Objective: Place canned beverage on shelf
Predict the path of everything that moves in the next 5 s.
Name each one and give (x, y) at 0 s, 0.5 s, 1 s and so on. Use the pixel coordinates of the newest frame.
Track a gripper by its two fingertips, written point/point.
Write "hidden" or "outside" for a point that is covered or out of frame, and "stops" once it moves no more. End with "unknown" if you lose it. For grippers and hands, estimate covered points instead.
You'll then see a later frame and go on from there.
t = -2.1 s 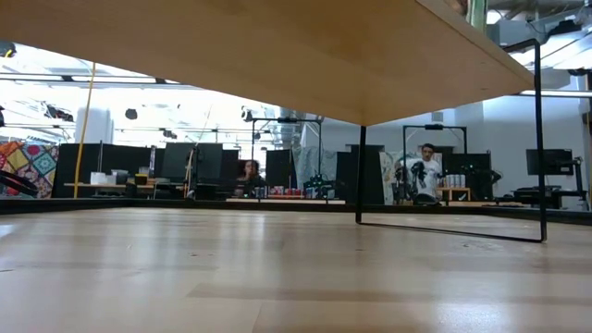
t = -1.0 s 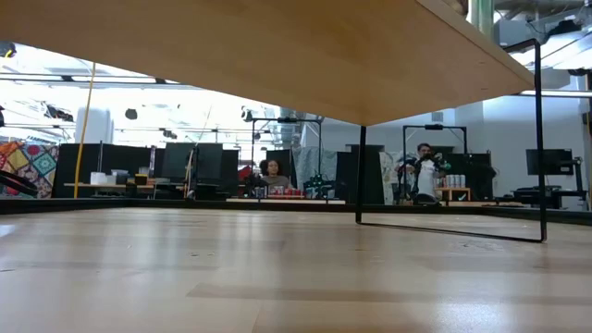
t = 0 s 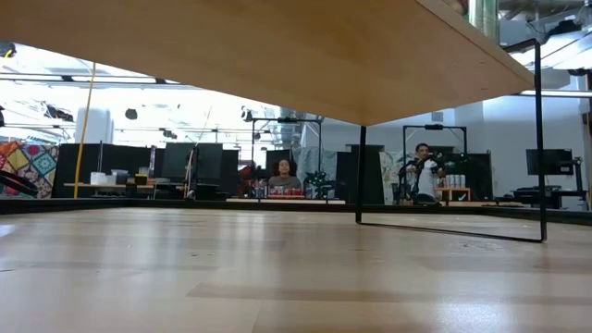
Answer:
left gripper: outside outside outside outside outside outside outside outside outside (168, 47)/(163, 14) (168, 68)/(163, 33)

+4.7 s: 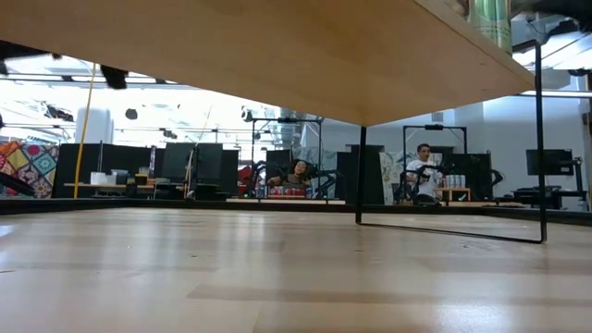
left gripper: (168, 47)/(163, 14) (167, 81)/(164, 45) (166, 80)/(163, 43) (165, 107)/(163, 71) (165, 124)/(163, 88) stops
right gripper: outside (477, 47)/(481, 9) (456, 105)/(465, 70) (453, 107)/(462, 73) stops

